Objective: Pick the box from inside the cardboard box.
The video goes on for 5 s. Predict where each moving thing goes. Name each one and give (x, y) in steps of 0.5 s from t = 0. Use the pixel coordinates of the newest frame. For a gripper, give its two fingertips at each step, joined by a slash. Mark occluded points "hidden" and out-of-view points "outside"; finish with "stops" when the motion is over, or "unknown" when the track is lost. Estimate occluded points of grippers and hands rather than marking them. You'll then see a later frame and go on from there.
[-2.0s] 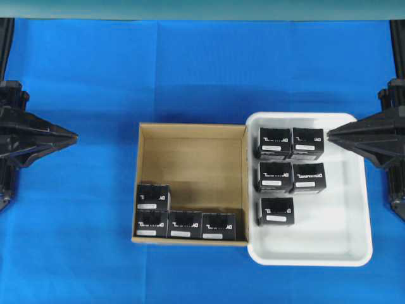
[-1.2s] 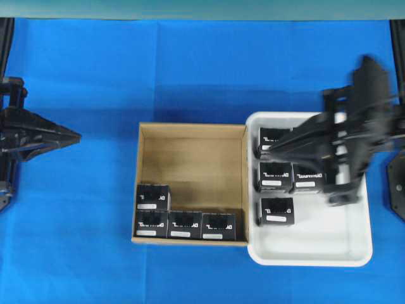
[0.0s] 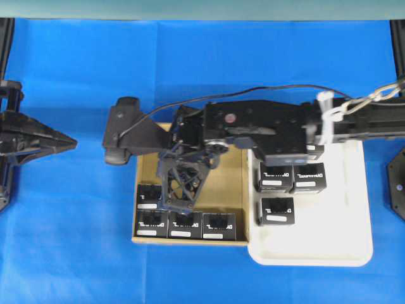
small black box with white label: (153, 198) (153, 198) (153, 198) (153, 198) (153, 198) (153, 198) (153, 198) (154, 190) (156, 180) stops
left gripper: (77, 142)/(77, 144) (53, 148)/(53, 151) (50, 150)/(50, 153) (48, 150)/(48, 153) (46, 151)/(46, 153) stops
right gripper: (176, 167)/(176, 184) (165, 170)/(163, 198) (161, 178)/(160, 209) (158, 179)/(156, 210) (154, 179)/(153, 211) (153, 179)/(152, 212) (154, 180)/(152, 212) (155, 172)/(153, 205) (156, 162)/(155, 195) (157, 161)/(155, 196) (158, 163)/(156, 200)

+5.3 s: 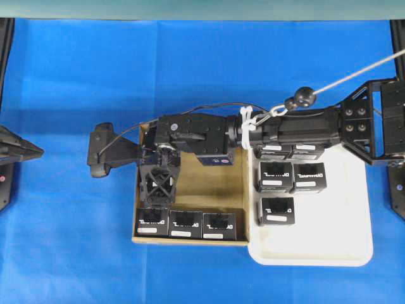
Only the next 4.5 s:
small black box with white label: (158, 182) (158, 182) (156, 173) (189, 152) (260, 179) (303, 204) (315, 212) stops
right gripper: (159, 165)/(157, 200) (159, 168)/(157, 196) (158, 160)/(156, 187) (192, 138)/(191, 166) (263, 165)/(262, 193) (306, 190)/(305, 218) (318, 198)/(317, 225) (317, 198)/(315, 225) (316, 195)/(314, 229) (317, 193)/(314, 233)

